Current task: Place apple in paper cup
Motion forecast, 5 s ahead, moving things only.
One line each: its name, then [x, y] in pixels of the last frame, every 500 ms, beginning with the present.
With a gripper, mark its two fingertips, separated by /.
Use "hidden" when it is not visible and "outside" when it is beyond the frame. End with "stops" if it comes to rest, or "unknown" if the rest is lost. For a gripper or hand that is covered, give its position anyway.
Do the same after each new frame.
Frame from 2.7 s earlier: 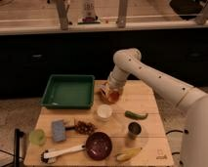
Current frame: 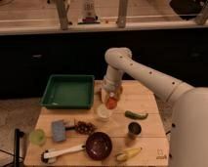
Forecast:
red apple: [111, 103] [111, 103] [110, 102] [107, 102] [106, 102] [105, 102] [103, 103] [105, 111] stops
robot's right gripper: [109, 105]/[107, 105] [109, 105]/[107, 105] [107, 104]/[105, 104] [105, 104]/[103, 105] [104, 104]/[102, 105] [109, 103]/[96, 106] [113, 101]/[92, 106] stops

